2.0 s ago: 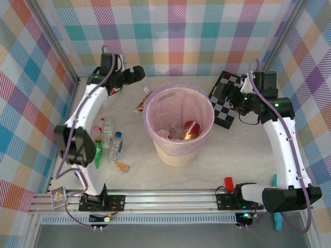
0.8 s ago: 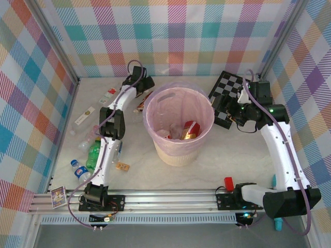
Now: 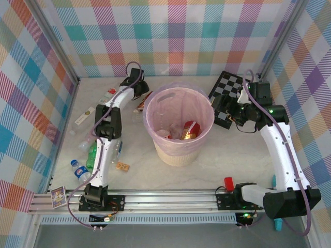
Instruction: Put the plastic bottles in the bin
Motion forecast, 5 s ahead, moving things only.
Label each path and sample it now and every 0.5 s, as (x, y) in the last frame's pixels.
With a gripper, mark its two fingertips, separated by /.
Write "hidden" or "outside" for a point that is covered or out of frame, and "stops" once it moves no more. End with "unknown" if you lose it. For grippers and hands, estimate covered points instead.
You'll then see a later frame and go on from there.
clear ribbed bottle: (145, 83) (138, 64) (133, 49) (163, 76) (177, 101) (178, 114) (177, 120) (177, 125) stops
robot's left gripper: (140, 91)/(145, 88) (137, 75)/(142, 73) (130, 62)/(136, 61) (155, 85)/(160, 87) (167, 112)/(172, 115) (169, 122)/(174, 126) (173, 131)/(178, 135) (174, 130)/(186, 139) (176, 109)/(190, 120) (130, 81)/(147, 86) (126, 93)/(140, 92)
robot's right gripper: (214, 105)/(227, 115) (212, 101)/(225, 111) (212, 94)/(224, 104) (212, 94)/(225, 104) (212, 94)/(226, 104) (212, 95)/(226, 105) (212, 97)/(225, 107) (211, 97)/(225, 107) (211, 97)/(224, 106) (211, 97)/(224, 106) (210, 101)/(223, 111)

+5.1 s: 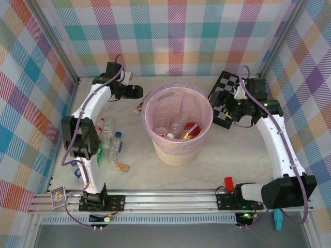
brown-label bottle: (145, 102) (145, 102) (145, 102) (145, 100) (144, 97) (136, 78) (135, 60) (171, 81) (177, 104) (179, 114) (180, 118)
robot's left gripper: (128, 95)/(141, 94) (138, 102)/(150, 102) (140, 106)/(152, 107) (142, 106)/(149, 106) (141, 105)/(148, 105) (133, 81)/(141, 82) (129, 63)/(136, 63) (171, 89)/(177, 92) (171, 111)/(177, 115) (174, 117)/(179, 121) (171, 116)/(183, 123)
robot's right gripper: (210, 101)/(223, 111) (208, 100)/(220, 109) (204, 104)/(215, 113) (203, 104)/(214, 114) (203, 104)/(213, 114) (203, 104)/(213, 114) (202, 103)/(212, 113) (203, 102)/(213, 112) (203, 101)/(213, 111) (203, 99)/(213, 109) (203, 98)/(213, 108)

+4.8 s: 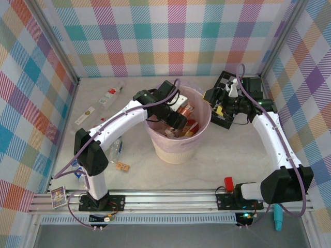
blue-label bottle with white cap: hidden (142, 115) (142, 115) (142, 115) (142, 115) (142, 115) (141, 116) (140, 115) (138, 112) (128, 73) (137, 71)
robot's left gripper: (172, 118)/(182, 124) (172, 102)/(187, 113) (143, 79)/(162, 89) (108, 100)/(125, 98) (126, 114)/(140, 114) (136, 112)/(148, 116) (139, 120)/(150, 122) (139, 120)/(147, 121) (137, 118)/(144, 118) (126, 81)/(134, 80) (153, 72)/(160, 76)

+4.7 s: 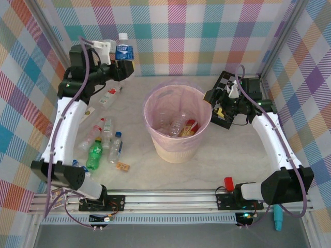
blue-label bottle with white cap: (124, 57) (146, 80) (168, 104) (174, 116) (175, 119) stops
robot's left gripper: (126, 64)/(134, 65) (169, 85)/(175, 90) (168, 110)/(176, 115) (167, 116)/(179, 125) (168, 116)/(182, 127) (165, 100)/(180, 113) (122, 79)/(141, 85) (101, 85)/(119, 85) (101, 98)/(117, 98) (102, 99)/(116, 99) (104, 100)/(114, 99)

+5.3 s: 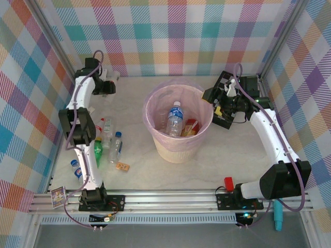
clear bottle with red-and-white label: (111, 85) (119, 64) (165, 89) (175, 102) (185, 116) (191, 124) (188, 127) (183, 131) stops
robot's left gripper: (103, 92)/(112, 92) (112, 73)/(120, 73) (152, 95)/(159, 99) (167, 118)/(173, 122) (175, 128)/(180, 132) (176, 130)/(180, 134) (171, 125)/(183, 136) (170, 110)/(184, 124) (114, 98)/(134, 101) (99, 127)/(116, 121) (102, 132)/(117, 127)
robot's right gripper: (202, 98)/(213, 109) (202, 97)/(213, 108) (202, 97)/(212, 108) (201, 97)/(212, 107) (202, 95)/(212, 105) (201, 94)/(212, 105) (202, 94)/(212, 105) (201, 93)/(211, 104) stops

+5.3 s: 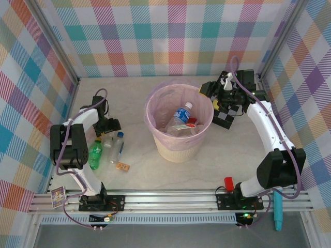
blue-label bottle with white cap: (179, 118) (179, 118) (179, 118) (179, 118) (179, 118) (180, 118) (182, 119) (184, 119) (184, 121) (185, 124) (186, 124)
clear bottle with red-and-white label: (183, 130) (183, 130) (183, 130) (183, 130) (183, 130) (183, 130) (184, 130) (185, 130) (189, 127) (194, 124) (190, 127)
square clear bottle with pale green label: (108, 132) (111, 118) (119, 85) (148, 78) (169, 95) (171, 104) (172, 108) (173, 110) (174, 113) (176, 116) (176, 116)
robot's left gripper: (105, 134)/(117, 130) (106, 125)/(116, 123) (114, 85)/(125, 86) (145, 76)/(154, 83) (168, 96)/(176, 102) (165, 105)/(173, 110) (167, 107)/(178, 114) (168, 94)/(180, 101) (174, 109)/(179, 112) (169, 101)/(180, 107) (182, 93)/(191, 99)

